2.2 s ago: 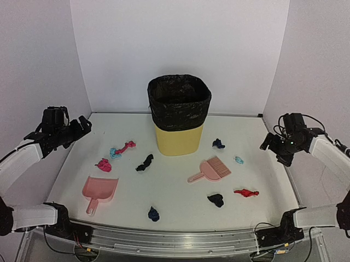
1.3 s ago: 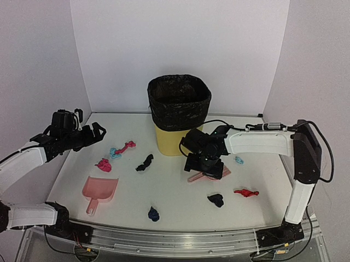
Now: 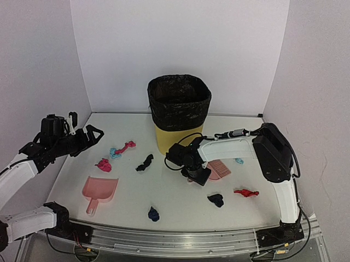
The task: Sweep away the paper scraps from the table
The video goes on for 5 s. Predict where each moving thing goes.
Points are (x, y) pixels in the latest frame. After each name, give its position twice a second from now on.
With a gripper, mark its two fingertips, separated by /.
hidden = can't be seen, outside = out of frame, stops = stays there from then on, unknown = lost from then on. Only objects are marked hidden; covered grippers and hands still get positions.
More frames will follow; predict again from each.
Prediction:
pink hand brush: (212, 170) (212, 170) (211, 169) (214, 168) (215, 168) (197, 168) (170, 167) (161, 166) (158, 163) (161, 161) (168, 162)
robot's left gripper: (87, 143)/(102, 133) (85, 142)/(100, 132) (83, 141)/(98, 131) (83, 141)/(98, 130) (99, 142)/(110, 133) (127, 161)/(133, 152) (142, 174)/(151, 166) (144, 168)/(151, 161) (149, 164)/(149, 163) (154, 162)/(154, 161) (157, 162)/(157, 161)
robot's right gripper: (193, 175)/(203, 181) (196, 177)/(204, 181) (200, 179)/(204, 181) (206, 181)/(208, 181) (213, 175)/(215, 176) (191, 189)/(194, 189) (170, 183)/(173, 183) (163, 180)/(166, 180) (159, 180)/(162, 180) (168, 180)/(186, 177) (167, 174)/(178, 171)

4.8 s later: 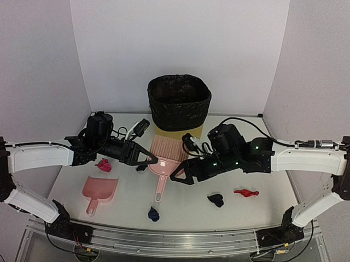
pink hand brush: (167, 160) (169, 164) (170, 160) (189, 123) (191, 115) (189, 117) (188, 120) (186, 125) (145, 132) (107, 146) (99, 152)
robot's left gripper: (157, 160)/(157, 160) (158, 164)/(157, 163) (162, 157)/(159, 154) (159, 146)/(158, 142) (163, 142)/(159, 138) (163, 141)/(160, 138) (162, 140)/(161, 138) (160, 140)/(160, 139) (125, 139)/(126, 138) (100, 144)/(102, 144) (85, 144)/(86, 144)
robot's right gripper: (172, 177)/(186, 173) (167, 171)/(171, 170) (170, 166)/(170, 166) (187, 131)/(187, 131) (187, 124)/(187, 125) (185, 125)/(185, 125) (184, 127)/(184, 128) (183, 135)/(193, 142) (207, 153)/(223, 157) (208, 168)/(227, 167) (208, 169)/(228, 167)

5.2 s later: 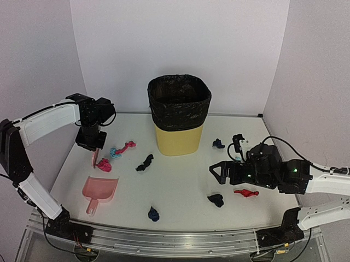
pink hand brush: (95, 154) (115, 157) (122, 145) (120, 125) (124, 124) (130, 140) (137, 150) (148, 167) (152, 153) (141, 172) (129, 199)
crumpled pink paper scrap: (104, 165) (123, 168) (137, 172) (141, 175) (141, 175) (141, 175) (140, 176) (142, 185) stops
long twisted pink paper scrap: (126, 147) (132, 145) (136, 145) (136, 145) (136, 145) (140, 150) (147, 160) (162, 178) (167, 183) stops
large light blue paper scrap: (115, 153) (129, 154) (138, 155) (139, 155) (139, 155) (143, 161) (148, 170) (154, 184) (156, 187) stops
long twisted black paper scrap: (145, 163) (146, 163) (148, 163) (150, 164) (150, 164) (153, 171) (158, 182) (163, 196) (165, 200) stops
robot's left gripper: (92, 150)/(93, 150) (110, 155)/(112, 156) (124, 152)/(125, 153) (107, 126)/(108, 126) (116, 126)/(116, 127) (119, 136)/(120, 137) (127, 149)/(128, 150) (137, 164)/(138, 165) (142, 149)/(143, 150) (126, 161)/(127, 161) (113, 194)/(114, 194)
robot's right gripper: (211, 168)/(230, 166) (213, 169)/(232, 167) (215, 171)/(234, 170) (210, 167)/(230, 164) (210, 166)/(230, 164) (211, 169)/(231, 166) (212, 172)/(232, 169) (212, 175)/(231, 172) (213, 178)/(232, 174) (212, 181)/(231, 177) (207, 182)/(227, 177)

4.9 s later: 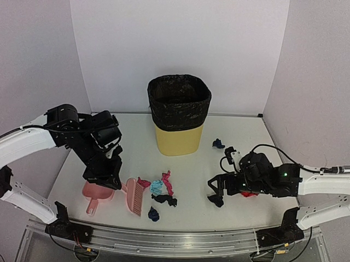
pink hand brush: (132, 195) (131, 203) (152, 198) (175, 179) (155, 166) (121, 173) (139, 178) (164, 178) (165, 168) (162, 143) (160, 118)
crumpled pink paper scrap: (142, 186) (142, 186) (142, 186) (142, 186) (142, 186) (142, 186) (152, 187) (175, 191) (180, 192) stops
long twisted pink paper scrap: (167, 183) (167, 183) (167, 183) (171, 176) (171, 175) (171, 175) (173, 174) (180, 171) (184, 167) stops
large light blue paper scrap: (156, 187) (157, 187) (162, 187) (165, 182) (166, 182) (166, 182) (171, 183) (185, 186) (190, 187) stops
long twisted black paper scrap: (165, 200) (167, 200) (172, 200) (186, 193) (186, 193) (186, 193) (187, 194) (190, 195) (194, 196) stops
navy paper wad: (154, 214) (156, 214) (163, 214) (174, 216) stops
robot's left gripper: (118, 188)/(119, 188) (115, 201)/(117, 201) (146, 187)/(148, 187) (167, 170)/(168, 170) (130, 154)/(131, 154) (113, 165)/(114, 165) (130, 167)/(131, 167) (157, 168)/(159, 168) (153, 157)/(155, 157) (131, 143)/(132, 143) (133, 128)/(134, 128)
robot's right gripper: (209, 183)/(228, 178) (207, 183)/(226, 177) (213, 178)/(233, 174) (219, 176)/(238, 174) (217, 178)/(237, 174) (216, 177)/(236, 174) (219, 174)/(239, 171) (222, 173)/(242, 171) (222, 175)/(241, 173) (213, 174)/(232, 171) (192, 171)/(205, 166)

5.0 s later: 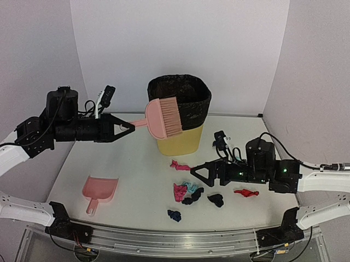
pink hand brush: (160, 118) (183, 88) (184, 82) (182, 84) (180, 84) (182, 101) (185, 127) (184, 142) (181, 139) (174, 121) (153, 80)
robot's left gripper: (133, 128)/(134, 128) (156, 105)/(156, 105) (157, 104)/(158, 104) (155, 107)/(155, 107) (153, 108)/(153, 106) (144, 123)/(155, 119) (165, 139)/(172, 139) (172, 140)/(172, 140) (171, 145)/(171, 145) (165, 126)/(165, 125) (150, 92)/(149, 92)
robot's right gripper: (192, 171)/(205, 166) (177, 135)/(186, 134) (173, 110)/(180, 114) (176, 92)/(179, 99) (177, 93)/(177, 93) (187, 121)/(187, 121) (191, 141)/(192, 141) (194, 152)/(194, 152) (191, 149)/(191, 149) (188, 142)/(193, 140) (178, 125)/(182, 125)

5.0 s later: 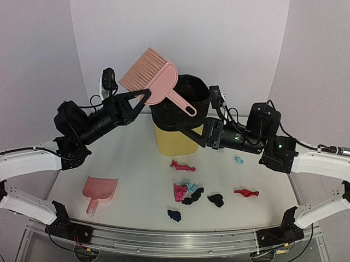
pink hand brush: (153, 80) (151, 82) (150, 85) (164, 94) (206, 114) (248, 134) (246, 141) (228, 145) (208, 162) (189, 177) (187, 180)
small navy paper scrap: hidden (218, 144) (218, 144) (218, 144) (218, 144) (218, 144) (218, 144) (218, 144) hidden (205, 179) (205, 181)
robot's left gripper: (150, 92)/(149, 92) (149, 94)/(148, 94) (148, 98)/(148, 97) (145, 103)/(143, 99) (116, 132)/(128, 126) (122, 152)/(143, 149) (123, 158)/(144, 154) (122, 157)/(143, 153) (118, 160)/(139, 156) (116, 159)/(136, 155) (115, 158)/(135, 155)
robot's right gripper: (178, 125)/(182, 125) (178, 109)/(181, 111) (174, 107)/(176, 109) (174, 108)/(174, 108) (230, 157)/(230, 157) (263, 137)/(264, 137) (238, 135)/(238, 134) (229, 142)/(229, 142) (209, 162)/(209, 161) (190, 177)/(190, 176) (198, 161)/(198, 160)

